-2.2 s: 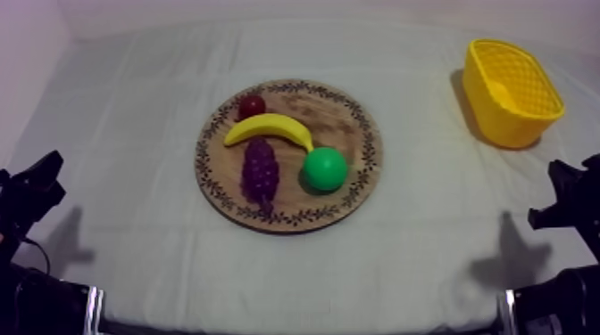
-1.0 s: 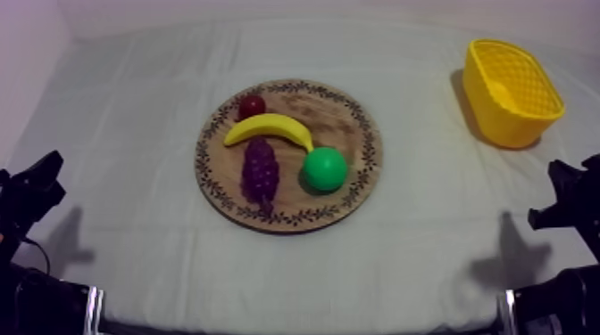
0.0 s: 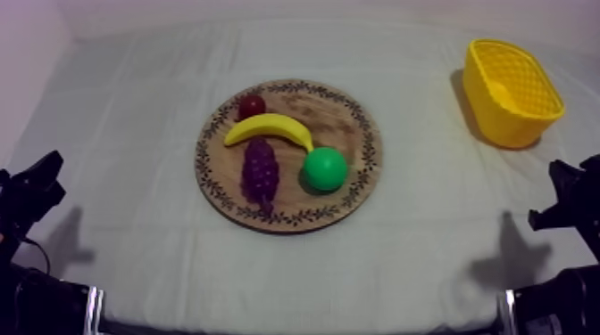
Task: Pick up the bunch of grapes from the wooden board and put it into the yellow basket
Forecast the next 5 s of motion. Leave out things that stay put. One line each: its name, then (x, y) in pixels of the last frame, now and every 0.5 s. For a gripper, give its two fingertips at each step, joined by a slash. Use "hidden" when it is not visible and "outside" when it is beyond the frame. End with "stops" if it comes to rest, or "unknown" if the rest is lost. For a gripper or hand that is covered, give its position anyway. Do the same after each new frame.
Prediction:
robot's right gripper: (559, 170)/(559, 169) (551, 158)/(552, 158) (541, 81)/(541, 81) outside outside outside (258, 53)/(258, 52) (243, 104)/(249, 101) (216, 114)/(276, 92) (213, 130)/(291, 103) (231, 151)/(297, 126)

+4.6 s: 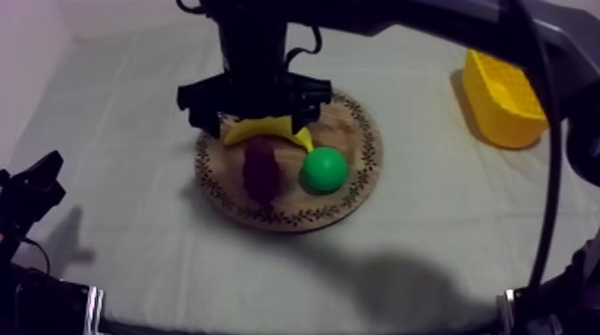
purple bunch of grapes: (261, 174) (262, 174) (263, 175) (271, 161) (301, 94) (360, 44) (461, 22) (545, 12) (532, 65) (512, 94) (502, 104)
robot's right gripper: (216, 138)/(292, 110) (233, 154)/(297, 130) (229, 170)/(288, 146) (245, 160)/(277, 148) (256, 99)/(291, 88) outside outside outside (515, 46)/(537, 46) (498, 65)/(530, 65) (522, 30)/(557, 32)

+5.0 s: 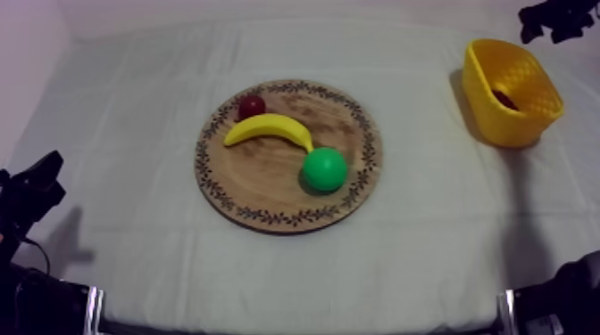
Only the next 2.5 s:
robot's right gripper: (522, 30)/(557, 32) (563, 12)/(597, 17) (574, 77)/outside (559, 159)/(573, 158) (566, 167)/(567, 168) (566, 168)/(566, 168)

